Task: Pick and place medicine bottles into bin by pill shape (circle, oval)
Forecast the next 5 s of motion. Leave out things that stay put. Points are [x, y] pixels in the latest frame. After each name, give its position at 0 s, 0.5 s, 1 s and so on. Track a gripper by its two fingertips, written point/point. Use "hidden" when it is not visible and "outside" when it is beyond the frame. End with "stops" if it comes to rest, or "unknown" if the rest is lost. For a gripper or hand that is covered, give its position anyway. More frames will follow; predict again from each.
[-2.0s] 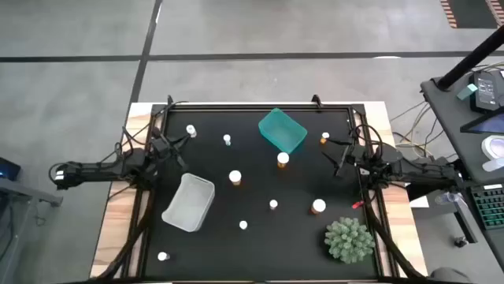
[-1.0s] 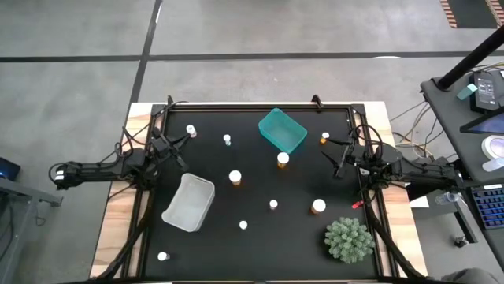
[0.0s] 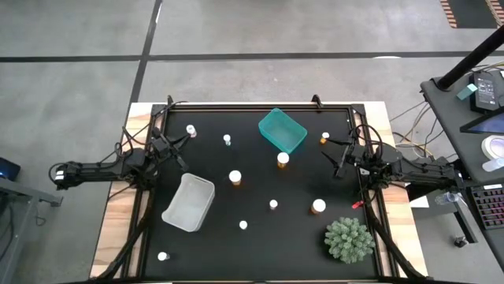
left gripper: [191, 135]/[176, 125] [191, 135]/[176, 125] [190, 135]/[176, 125] [190, 136]/[176, 125] [189, 136]/[175, 126] [188, 133]/[174, 124] [206, 130]/[191, 123] [228, 131]/[211, 126] [238, 143]/[221, 141] stops
right gripper: [321, 151]/[327, 140] [321, 151]/[327, 140] [322, 150]/[328, 138] [324, 145]/[330, 133] [326, 140]/[333, 129] [331, 136]/[336, 125] [339, 128]/[345, 117] [346, 121]/[353, 109] [342, 124]/[350, 109] stops

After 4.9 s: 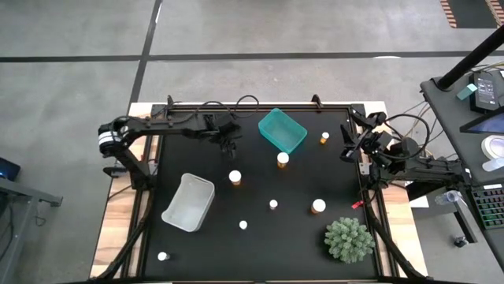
small white bottle with teal label: hidden hidden [227, 140] [227, 140] [224, 149] [219, 165] [215, 181] hidden hidden hidden hidden
left gripper: [239, 142]/[218, 142] [236, 141]/[219, 141] [233, 140]/[221, 141] [231, 139]/[222, 140] [228, 148]/[220, 150] [223, 164]/[215, 167] [218, 180]/[211, 183] [197, 203]/[190, 207] [195, 196]/[188, 200] [194, 189]/[187, 192] [194, 186]/[187, 190]

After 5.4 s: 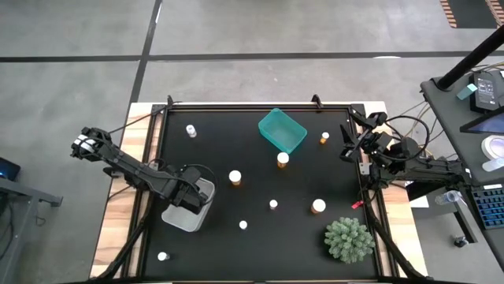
left gripper: [194, 185]/[187, 189] [194, 185]/[187, 189] [199, 189]/[179, 203] [200, 189]/[179, 202] [200, 189]/[180, 202] [203, 190]/[183, 202] [211, 192]/[192, 203] [213, 192]/[193, 204] [211, 186]/[191, 197] [205, 177]/[188, 188] [204, 165]/[190, 165]
right gripper: [340, 124]/[349, 108] [340, 124]/[349, 108] [340, 124]/[349, 108] [340, 124]/[349, 108] [340, 124]/[349, 108] [340, 124]/[349, 108] [340, 124]/[349, 108] [340, 124]/[349, 108] [337, 128]/[345, 114] [314, 137]/[320, 122] [285, 141]/[291, 122]

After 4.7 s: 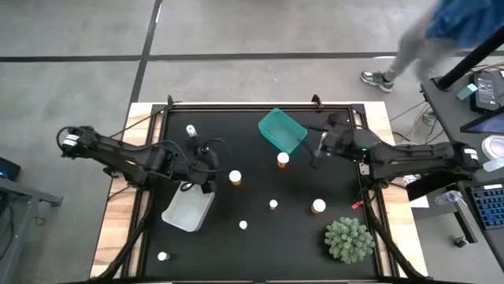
amber bottle with white cap: [235, 178] [235, 178] [235, 178] [235, 178] [235, 178] [235, 178] [235, 178] [235, 178] [235, 178] [249, 157] [262, 135]
left gripper: [202, 174]/[187, 185] [205, 159]/[192, 152] [201, 146]/[194, 131] stops
right gripper: [300, 141]/[305, 125] [275, 141]/[281, 120] [253, 157]/[256, 137] [237, 169]/[240, 149] [233, 175]/[235, 158] [234, 183]/[235, 166] [235, 185]/[232, 169] [235, 184]/[233, 173] [235, 183]/[233, 174] [248, 161]/[247, 152] [261, 139]/[262, 129]

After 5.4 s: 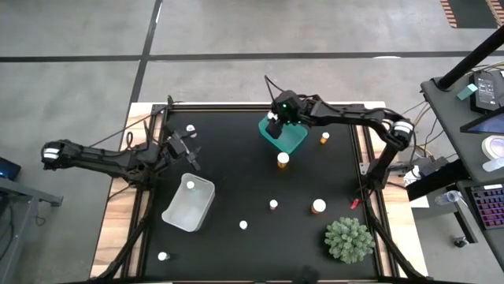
left gripper: [201, 147]/[197, 131] [202, 147]/[198, 131] [202, 146]/[198, 131] [204, 143]/[200, 129] [213, 131]/[207, 121] [220, 124]/[207, 119] [210, 130]/[193, 129] [202, 131]/[185, 130] [199, 131]/[185, 132] [196, 131]/[187, 134] [203, 135]/[196, 139]
right gripper: [272, 121]/[273, 111] [270, 124]/[271, 115] [269, 127]/[270, 116] [271, 130]/[273, 116] [277, 135]/[283, 121] [287, 134]/[294, 120] stops

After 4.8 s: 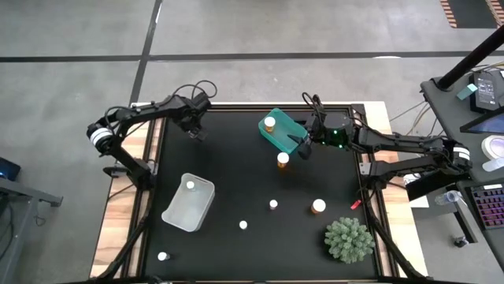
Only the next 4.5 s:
white medicine bottle: [191, 131] [211, 142] hidden hidden [265, 154] [278, 152] [281, 148] [282, 140] [284, 133] [281, 126]
left gripper: [195, 131]/[187, 134] [214, 140]/[208, 145] [235, 153]/[232, 159] [251, 153]/[249, 159] [265, 151]/[265, 158] [277, 149]/[277, 155] [276, 147]/[275, 155] [265, 147]/[263, 159] [253, 148]/[251, 163] [243, 148]/[239, 166]
right gripper: [287, 135]/[295, 120] [287, 135]/[295, 120] [287, 135]/[295, 120] [288, 139]/[293, 123] [288, 147]/[290, 129] [283, 158]/[282, 142] [278, 155]/[278, 140] [280, 146]/[282, 134] [282, 138]/[285, 129] [280, 131]/[283, 122]

